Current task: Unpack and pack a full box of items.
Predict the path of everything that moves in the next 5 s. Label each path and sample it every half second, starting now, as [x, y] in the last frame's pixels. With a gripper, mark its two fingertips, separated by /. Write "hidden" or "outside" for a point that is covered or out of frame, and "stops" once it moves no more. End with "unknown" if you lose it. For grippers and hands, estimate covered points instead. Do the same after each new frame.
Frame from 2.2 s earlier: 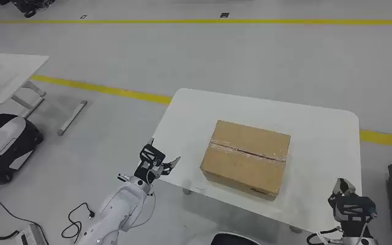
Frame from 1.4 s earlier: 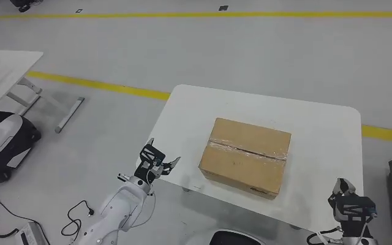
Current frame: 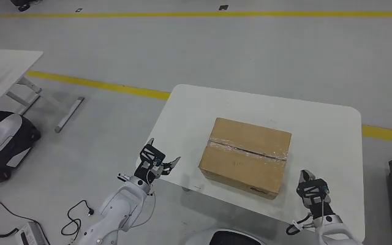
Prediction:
brown cardboard box: [246, 158] [239, 156] [230, 153] [228, 153] [228, 153] [228, 153] [228, 153] [223, 152] [219, 151] [215, 150] [211, 149]
clear packing tape strip: [247, 150] [240, 148] [232, 146] [230, 146] [230, 146] [230, 146] [229, 146] [225, 145] [221, 145] [216, 144] [212, 144]
robot's left gripper: [150, 138]/[181, 160] [150, 138]/[181, 160] [150, 138]/[181, 160] [150, 138]/[181, 160] [156, 134]/[188, 157] [187, 134]/[219, 163] [188, 134]/[220, 163] [220, 134]/[247, 169] [222, 135]/[248, 169] [222, 134]/[249, 168] [237, 126]/[258, 159]
robot's right gripper: [299, 170]/[300, 170] [283, 165]/[283, 165] [265, 159]/[265, 158] [304, 163]/[305, 163] [318, 172]/[319, 172] [318, 172]/[319, 172] [320, 171]/[320, 171] [331, 173]/[332, 173] stops

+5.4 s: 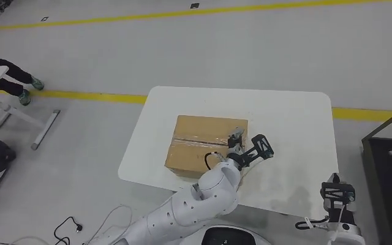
robot's left gripper: [237, 126]/[254, 157] [240, 132]/[247, 144] [242, 139]/[242, 139] [237, 128]/[250, 149] [233, 126]/[252, 157] [233, 127]/[249, 154] [238, 134]/[244, 144] [239, 134]/[239, 135] [229, 124]/[230, 124] [198, 115]/[198, 115] [203, 119]/[213, 131]
robot's right gripper: [331, 173]/[332, 173] [331, 173]/[332, 173] [331, 173]/[332, 173] [331, 173]/[332, 173] [324, 171]/[324, 171] [325, 172]/[325, 172] [326, 173]/[327, 173] [324, 173]/[324, 173] [318, 171]/[319, 171] [303, 164]/[303, 164] [295, 161]/[295, 161]

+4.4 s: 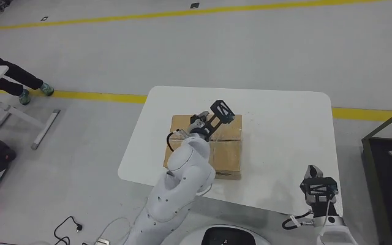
clear packing tape strip: [205, 141] [205, 141] [204, 141] [203, 140] [202, 139] [192, 138] [183, 137] [167, 136] [156, 135] [147, 137] [138, 138]
robot's left gripper: [204, 115]/[204, 115] [195, 120]/[200, 124] [213, 119]/[228, 150] [213, 120]/[227, 150] [213, 122]/[222, 138] [206, 129]/[206, 129] [179, 124]/[179, 124] [140, 125]/[140, 125] [121, 129]/[121, 129] [109, 133]/[109, 133] [100, 131]/[117, 137]
robot's right gripper: [306, 165]/[307, 165] [294, 161]/[295, 160] [303, 162]/[303, 162] [306, 162]/[306, 162] [305, 163]/[306, 163] [298, 163]/[299, 163] [287, 160]/[287, 160] [280, 159]/[280, 159] [280, 160]/[280, 160] [281, 161]/[282, 161] [282, 163]/[282, 163]

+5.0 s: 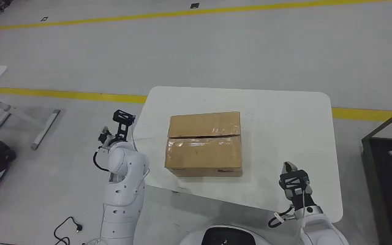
clear packing tape strip: [138, 138] [130, 141] [133, 139] [141, 134] [145, 133] [146, 133] [147, 133] [145, 132] [138, 126] [128, 123] [137, 130]
robot's left gripper: [100, 131]/[117, 137] [83, 138]/[118, 146] [81, 143]/[120, 137] [83, 134]/[123, 128] [92, 130]/[132, 125] [92, 130]/[132, 125] [98, 131]/[137, 127] [85, 129]/[125, 121] [75, 121]/[113, 110] [77, 119]/[115, 108] [93, 115]/[133, 113]
robot's right gripper: [282, 163]/[282, 163] [281, 165]/[281, 165] [283, 167]/[283, 167] [277, 161]/[278, 161] [244, 155]/[244, 155] [240, 156]/[240, 156] [217, 149]/[217, 148] [222, 148]/[223, 147] [224, 148]/[224, 147] [225, 147]/[225, 147] [226, 144]/[227, 144]

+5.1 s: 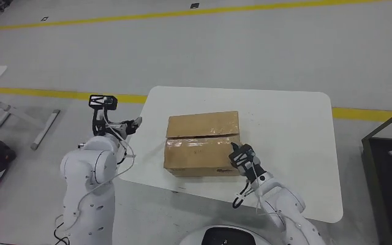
brown cardboard box: [203, 144] [203, 144] [203, 144] [203, 144] [203, 144] [203, 144] [205, 146] [206, 149] [214, 162] [215, 163] [216, 160]
robot's left gripper: [104, 118]/[144, 120] [149, 132]/[186, 148] [157, 134]/[192, 151] [192, 116]/[214, 143] [195, 116]/[211, 144] [196, 112]/[208, 138] [198, 113]/[207, 133] [209, 131]/[209, 131] [218, 142]/[218, 143] [215, 118]/[227, 138] [217, 94]/[238, 121]
robot's right gripper: [227, 145]/[231, 143] [249, 155]/[268, 147] [276, 159]/[277, 159] [278, 162]/[279, 162] [279, 163]/[284, 162] [279, 163]/[285, 162] [278, 163]/[284, 161] [281, 163]/[286, 162] [289, 166]/[295, 165] [278, 169]/[297, 165] [277, 170]/[295, 166]

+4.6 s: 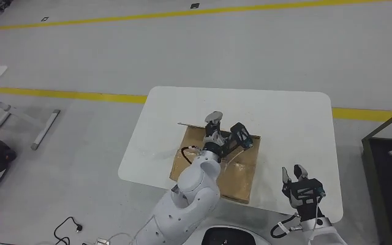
brown cardboard box: [215, 163] [216, 159] [218, 155] stops
robot's left gripper: [214, 111]/[230, 136] [217, 92]/[238, 119] [212, 94]/[232, 117] [210, 96]/[231, 120] [190, 107]/[214, 137] [166, 120]/[193, 150] [158, 120]/[188, 147] [154, 118]/[184, 144] [146, 117]/[177, 142] stops
robot's right gripper: [278, 169]/[296, 165] [277, 170]/[295, 167] [277, 171]/[296, 167] [277, 172]/[296, 168] [276, 168]/[286, 165] [273, 164]/[274, 163] [272, 158]/[273, 158] [255, 131]/[255, 131] [251, 116]/[251, 116] [239, 121]/[240, 120] [248, 160]/[248, 160]

